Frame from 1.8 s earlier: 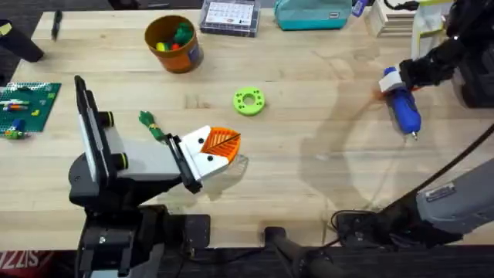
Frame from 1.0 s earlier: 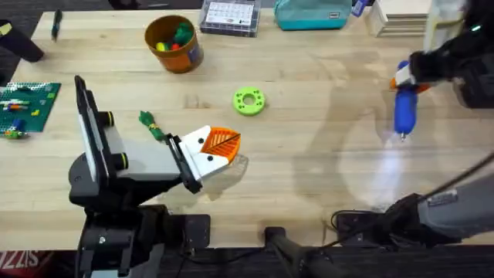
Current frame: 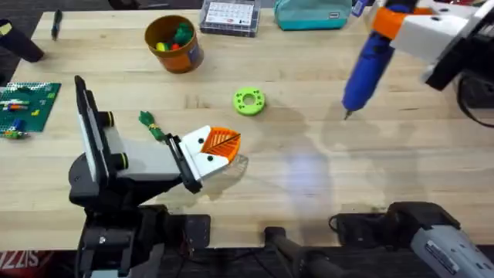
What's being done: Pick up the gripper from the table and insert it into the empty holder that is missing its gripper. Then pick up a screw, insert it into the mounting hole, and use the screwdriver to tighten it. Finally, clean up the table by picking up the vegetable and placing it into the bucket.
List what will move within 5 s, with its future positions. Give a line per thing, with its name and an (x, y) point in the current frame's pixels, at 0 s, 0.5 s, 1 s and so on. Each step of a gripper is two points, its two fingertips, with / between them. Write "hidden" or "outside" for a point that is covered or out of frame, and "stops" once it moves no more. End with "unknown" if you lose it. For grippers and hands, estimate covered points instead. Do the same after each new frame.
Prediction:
blue electric screwdriver: (378, 48) (310, 53) (225, 48) (164, 59) (164, 59) (162, 63) (162, 64) (164, 67) (160, 55) (172, 43) (242, 33)
robot's right gripper: (376, 10)/(376, 10) (294, 10)/(294, 10) (194, 13)/(194, 13) (134, 47)/(134, 47) (134, 50)/(134, 50) (135, 57)/(135, 57) (136, 58)/(136, 58) (137, 62)/(137, 62) (138, 64)/(138, 64) outside (204, 25)/(204, 25)

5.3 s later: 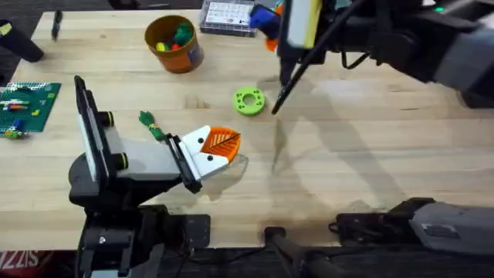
blue electric screwdriver: (284, 28) (316, 69) (316, 73) stops
green toy vegetable bundle: (153, 126) (153, 126) (153, 126) (153, 126) (153, 126) (153, 126) (153, 126) (153, 126) (153, 126) (150, 128) (151, 87)
robot's left gripper: (237, 136)/(237, 136) (237, 136)/(237, 136) (237, 136)/(237, 136) (237, 136)/(237, 136) (222, 114)/(247, 149) (182, 105)/(219, 112) (152, 90)/(194, 80) (124, 113)/(160, 93) (134, 129)/(163, 108) (142, 132)/(157, 122) (151, 117)/(151, 117)
robot's right gripper: (266, 32)/(266, 32) (296, 65)/(296, 65) (299, 75)/(298, 73) (301, 91)/(297, 59) (299, 80)/(325, 50) (327, 59)/(368, 49) (339, 79)/(380, 77) stops

